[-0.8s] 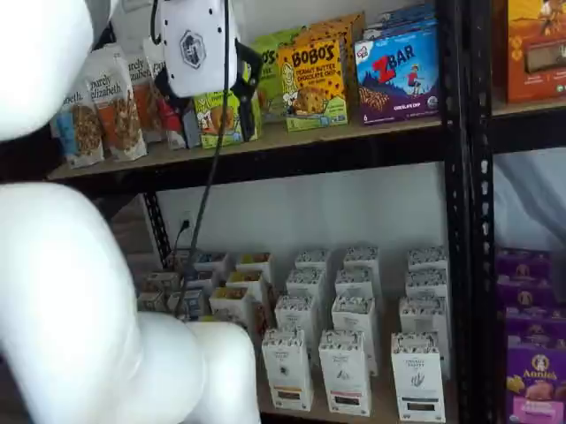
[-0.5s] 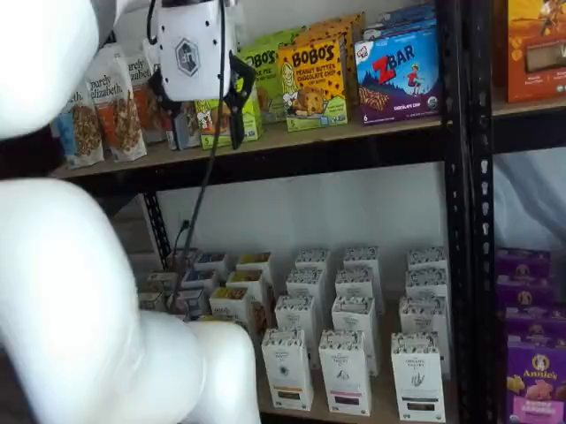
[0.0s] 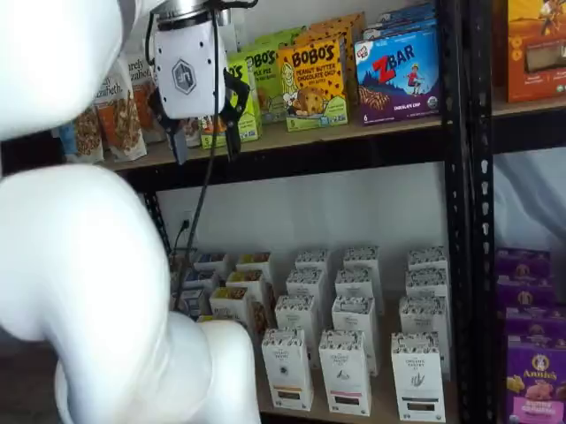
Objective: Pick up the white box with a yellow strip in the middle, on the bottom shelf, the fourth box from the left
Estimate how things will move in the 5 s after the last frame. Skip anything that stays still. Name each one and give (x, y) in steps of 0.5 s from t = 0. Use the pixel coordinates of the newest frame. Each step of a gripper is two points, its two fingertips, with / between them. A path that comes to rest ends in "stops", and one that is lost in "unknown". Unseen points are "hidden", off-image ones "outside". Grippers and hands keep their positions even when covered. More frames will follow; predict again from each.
gripper: (184, 150)/(232, 148) (190, 169)/(236, 164) (199, 194)/(243, 189) (206, 215)/(247, 213) (210, 240)/(250, 238) (218, 261)/(256, 260) (234, 270)/(270, 266) (243, 279)/(278, 275) (245, 293)/(279, 291) (245, 301)/(278, 302) (247, 308)/(279, 308)

